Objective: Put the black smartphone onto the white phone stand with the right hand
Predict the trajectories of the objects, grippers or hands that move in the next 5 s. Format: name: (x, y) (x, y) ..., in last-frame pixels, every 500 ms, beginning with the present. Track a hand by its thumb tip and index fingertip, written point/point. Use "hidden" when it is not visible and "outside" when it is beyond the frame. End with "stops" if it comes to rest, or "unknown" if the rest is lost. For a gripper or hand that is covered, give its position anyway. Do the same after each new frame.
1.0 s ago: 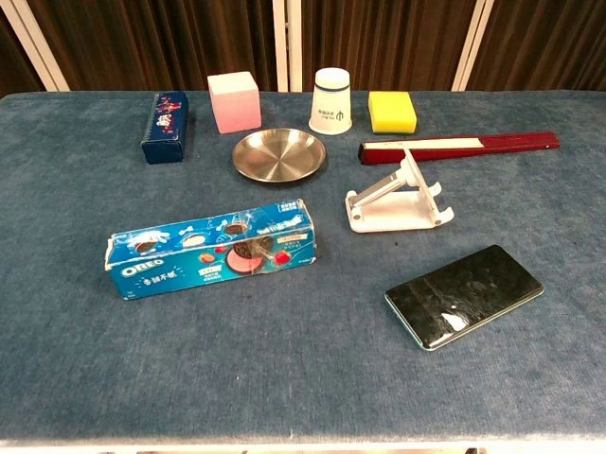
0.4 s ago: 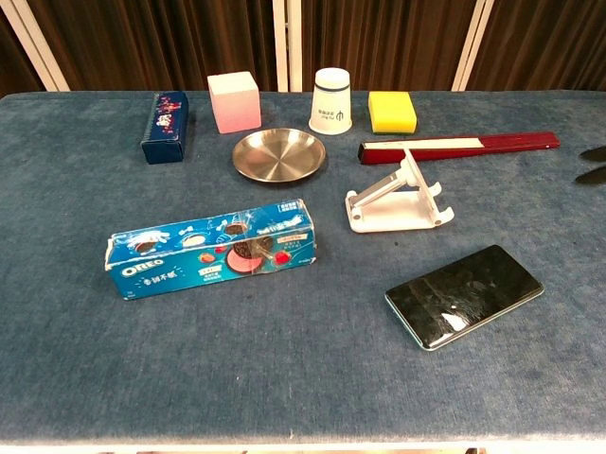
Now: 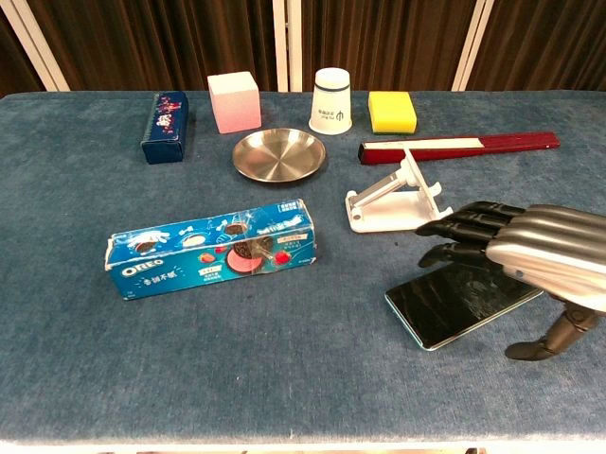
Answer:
black smartphone: (464, 296) (464, 296) (461, 293) (459, 282) (454, 282) (467, 187) (464, 127) (433, 124) (424, 136) (423, 144) (420, 149)
right robot hand: (507, 353)/(419, 264) (454, 346)/(385, 279) (444, 342)/(386, 285) (437, 329)/(384, 264) (434, 331)/(377, 263) (455, 226)/(404, 135) (457, 125)/(429, 51) (427, 111)/(403, 51) (416, 121)/(395, 65) (415, 132)/(394, 76) (409, 140)/(388, 82)

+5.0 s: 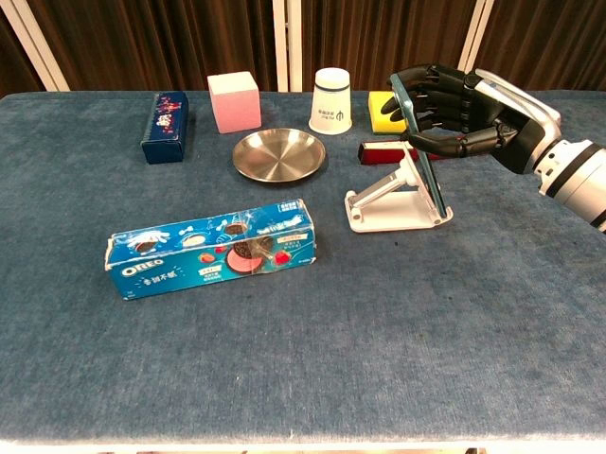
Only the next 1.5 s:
right robot hand: (409, 140)/(388, 82) (408, 150)/(388, 89) (411, 159)/(397, 71) (473, 163)/(462, 45)

